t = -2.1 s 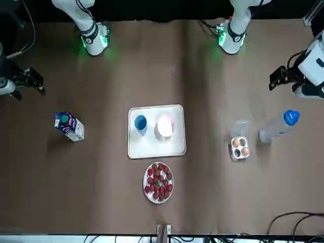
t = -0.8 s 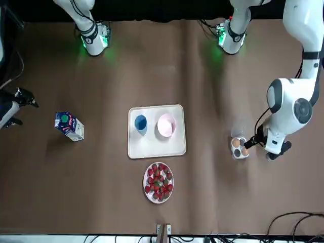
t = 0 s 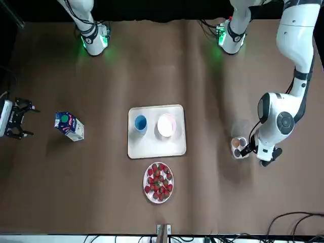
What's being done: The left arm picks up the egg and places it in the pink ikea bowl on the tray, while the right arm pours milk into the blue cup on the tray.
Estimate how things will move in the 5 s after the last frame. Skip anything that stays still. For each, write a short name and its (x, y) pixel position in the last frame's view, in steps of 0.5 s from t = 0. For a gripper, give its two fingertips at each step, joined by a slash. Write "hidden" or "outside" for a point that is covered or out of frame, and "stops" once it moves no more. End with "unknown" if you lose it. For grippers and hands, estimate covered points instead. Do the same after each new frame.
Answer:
left gripper: (39, 111)/(33, 134) (49, 114)/(45, 137) (59, 117)/(56, 140) (62, 120)/(61, 140) (64, 120)/(64, 140) (67, 121)/(66, 140) (69, 123)/(69, 140) (71, 125)/(71, 139) (72, 125)/(72, 138) stops
right gripper: (241, 153)/(252, 157) (241, 153)/(250, 157) (241, 153)/(250, 156) (241, 154)/(248, 155) (242, 154)/(248, 156) (243, 157)/(250, 158) (231, 149)/(238, 151) (215, 141)/(222, 144) (193, 135)/(200, 139) (172, 129)/(178, 133) (164, 131)/(173, 136)

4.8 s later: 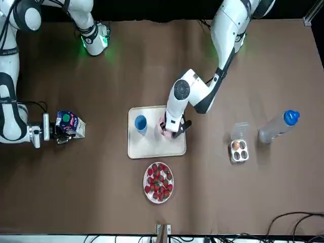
brown egg: hidden (164, 129) (164, 122) stops
blue and white milk carton: (71, 125) (74, 126) (77, 127) (76, 128) (80, 127) (92, 123) (105, 121) (113, 121) (120, 119) (120, 121) (94, 127)
left gripper: (74, 125)/(74, 136) (74, 124)/(75, 137) (74, 124)/(74, 137) (73, 125)/(73, 137) (74, 122)/(74, 135) (85, 116)/(85, 129) (99, 113)/(98, 126) (109, 113)/(107, 127) (117, 112)/(115, 126) (116, 113)/(114, 127) (88, 119)/(86, 132)
right gripper: (161, 126)/(169, 131) (168, 138)/(179, 143) (207, 127)/(222, 136) (240, 114)/(259, 121) (250, 107)/(271, 112) (254, 101)/(275, 106) (257, 101)/(278, 106) (260, 97)/(281, 102) (260, 95)/(281, 100) stops

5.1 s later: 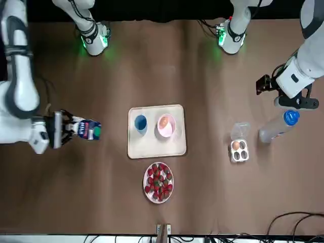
blue and white milk carton: (86, 129) (69, 127) (68, 126) (67, 124) (67, 123) (66, 122) (66, 121) stops
left gripper: (79, 120)/(77, 134) (64, 121)/(63, 133) (65, 121)/(64, 133) (67, 121)/(65, 133) (68, 120)/(65, 132) (68, 120)/(65, 132) (68, 120)/(66, 132) (69, 120)/(67, 134) (67, 115)/(66, 135) (63, 114)/(62, 135) (57, 114)/(56, 136)
right gripper: (258, 94)/(279, 98) (258, 94)/(279, 98) (258, 94)/(279, 98) (259, 94)/(280, 99) (258, 94)/(280, 99) (258, 94)/(279, 99) (257, 94)/(279, 99) (257, 94)/(278, 99) (258, 100)/(279, 103) stops

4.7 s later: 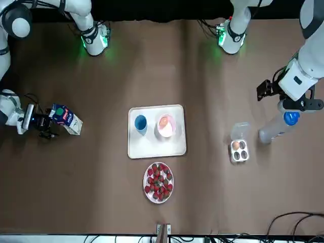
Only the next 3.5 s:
left gripper: (60, 114)/(59, 135) (53, 115)/(53, 137) (42, 118)/(44, 140) (36, 116)/(33, 137) (35, 113)/(27, 134) (47, 111)/(34, 126) (54, 106)/(38, 116) (60, 101)/(41, 106)

